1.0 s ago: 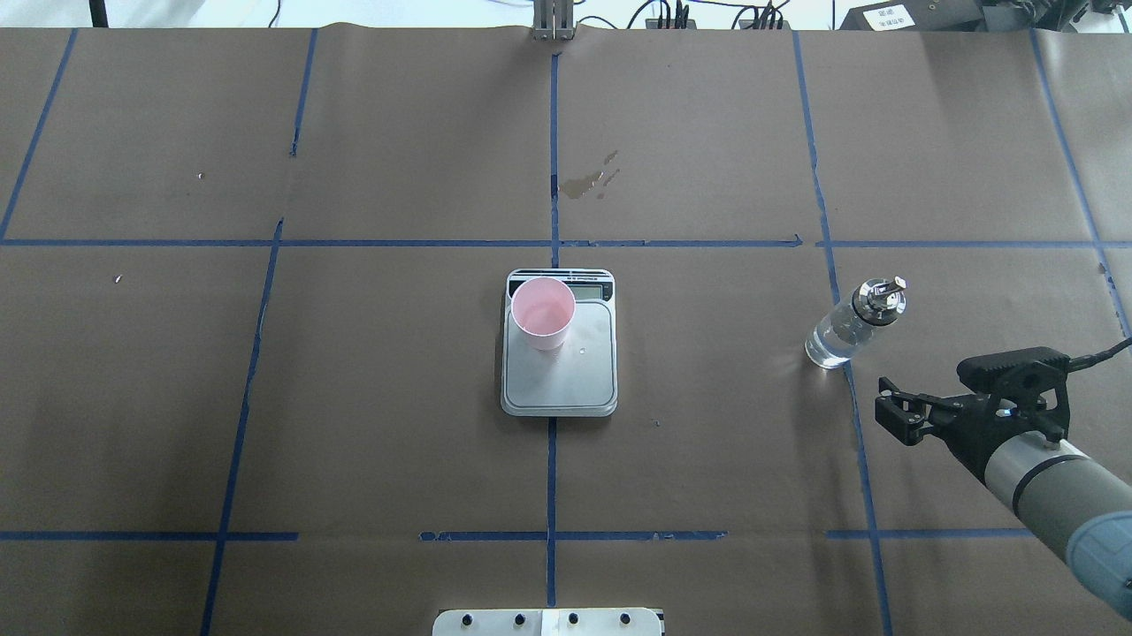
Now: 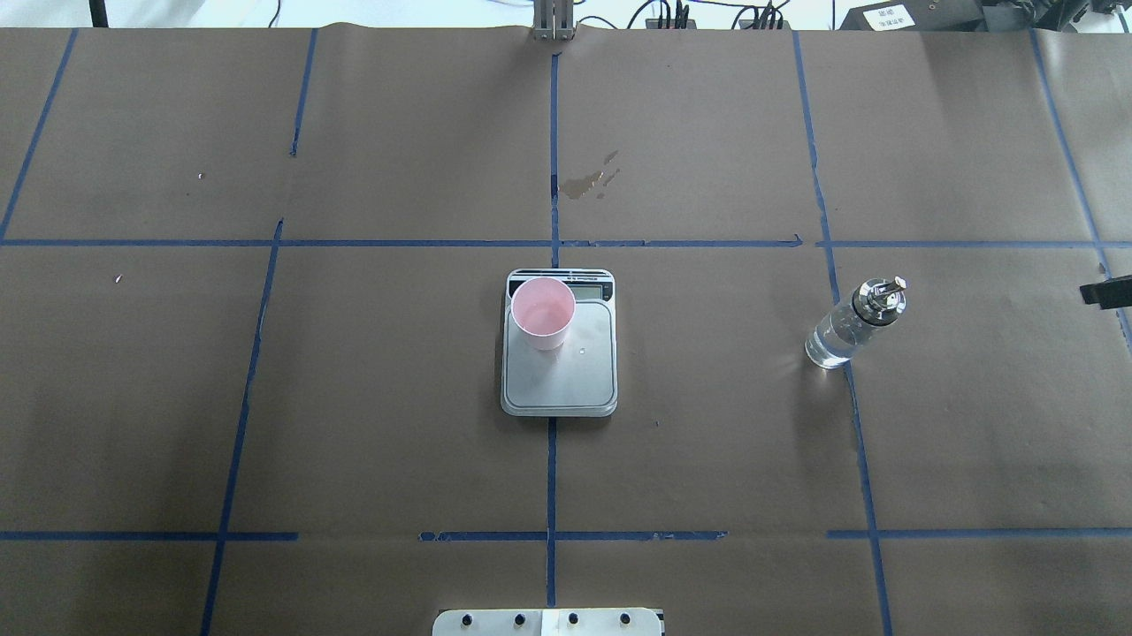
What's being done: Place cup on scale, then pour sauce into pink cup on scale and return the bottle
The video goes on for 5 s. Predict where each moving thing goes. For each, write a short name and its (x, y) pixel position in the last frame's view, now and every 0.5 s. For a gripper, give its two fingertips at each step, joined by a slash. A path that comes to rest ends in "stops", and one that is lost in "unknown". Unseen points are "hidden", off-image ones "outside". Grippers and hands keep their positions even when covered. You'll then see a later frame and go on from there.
robot's right gripper: (1072, 304)/outside outside outside outside outside outside outside outside outside stops

